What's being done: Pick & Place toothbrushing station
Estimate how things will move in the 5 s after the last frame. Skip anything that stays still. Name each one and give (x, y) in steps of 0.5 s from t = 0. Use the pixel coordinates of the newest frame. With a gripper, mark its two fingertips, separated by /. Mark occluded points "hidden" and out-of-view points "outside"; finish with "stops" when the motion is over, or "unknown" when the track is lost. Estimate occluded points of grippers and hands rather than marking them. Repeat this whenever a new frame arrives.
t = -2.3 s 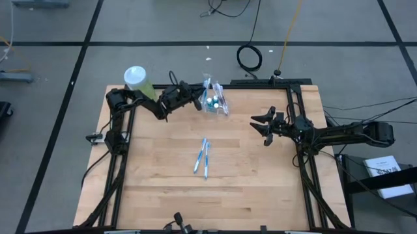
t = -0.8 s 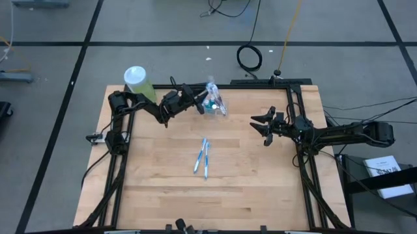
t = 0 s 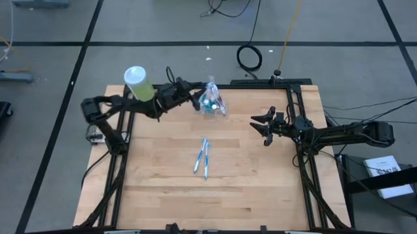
blue and white toothbrush: (200, 155) (200, 155) (200, 155) (200, 155) (199, 155) (198, 154) (195, 154) (192, 155) (188, 155) (189, 158) (189, 160)
blue and white toothbrush: (207, 161) (207, 161) (207, 161) (207, 161) (206, 160) (205, 159) (202, 158) (198, 158) (194, 157) (196, 159) (197, 159)
robot's left gripper: (202, 83)/(206, 89) (201, 115)/(202, 122) (199, 141)/(200, 149) (199, 144)/(203, 151) (200, 142)/(205, 148) (199, 142)/(203, 148) (187, 138)/(192, 144) (185, 135)/(191, 140) (184, 137)/(191, 142) (184, 141)/(191, 146) (192, 145)/(197, 150)

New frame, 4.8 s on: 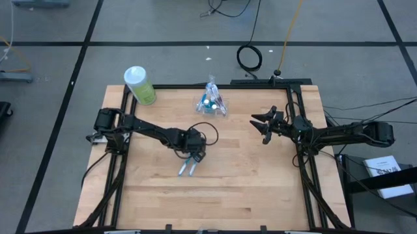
blue and white toothbrush: (189, 160) (189, 161) (189, 163) (189, 164) (189, 164) (189, 164) (186, 161) (190, 130) (188, 104) (192, 86) (194, 85)
robot's left gripper: (190, 143)/(195, 148) (193, 147)/(198, 152) (189, 147)/(194, 153) (188, 149)/(194, 155) (190, 155)/(196, 160) (189, 156)/(195, 162) (191, 157)/(192, 157) (193, 129)/(193, 130) (198, 111)/(198, 111) (192, 85)/(192, 85) (194, 83)/(194, 83)

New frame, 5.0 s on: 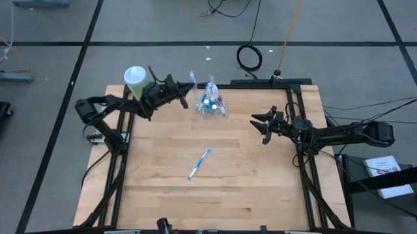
blue and white toothbrush: (194, 85) (196, 90) (195, 93) (195, 95) (195, 96) stops
blue and white toothbrush: (199, 163) (199, 163) (199, 163) (199, 163) (199, 163) (199, 163) (199, 163) (199, 163) (200, 163) (199, 161) (196, 151)
robot's left gripper: (194, 83)/(194, 83) (196, 87)/(196, 87) (195, 90)/(195, 90) (195, 93)/(196, 93) (193, 91)/(196, 94) (191, 85)/(198, 92) (199, 104)/(203, 112) (202, 146)/(206, 156) (202, 149)/(207, 158) (201, 151)/(204, 155) (202, 152)/(202, 152)

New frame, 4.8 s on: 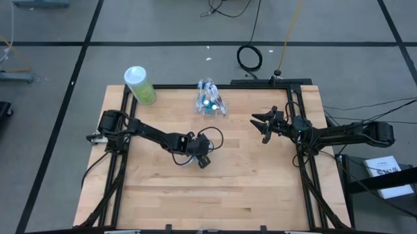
blue and white toothbrush: (197, 156) (195, 143) (195, 127) (197, 108) (198, 90) (201, 89) (202, 93) (201, 94) (200, 95) (198, 95) (195, 95)
robot's left gripper: (202, 152)/(202, 153) (205, 144)/(205, 144) (203, 118)/(203, 118) (194, 89)/(194, 89) (198, 81)/(198, 81) (202, 83)/(202, 83) (204, 87)/(204, 87) (205, 92)/(205, 92) (205, 92)/(206, 93) (203, 89)/(207, 94) (193, 85)/(200, 92)

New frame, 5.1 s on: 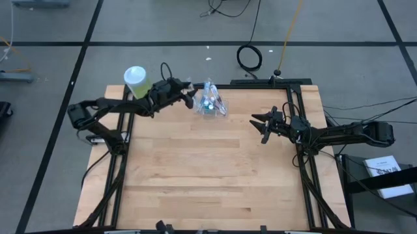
robot's left gripper: (191, 83)/(198, 89) (176, 95)/(182, 102) (164, 117)/(166, 128) (157, 122)/(158, 133) (164, 127)/(164, 137) (165, 130)/(164, 141) stops
robot's right gripper: (250, 120)/(251, 115) (250, 124)/(251, 119) (259, 126)/(258, 121) (263, 128)/(263, 122) stops

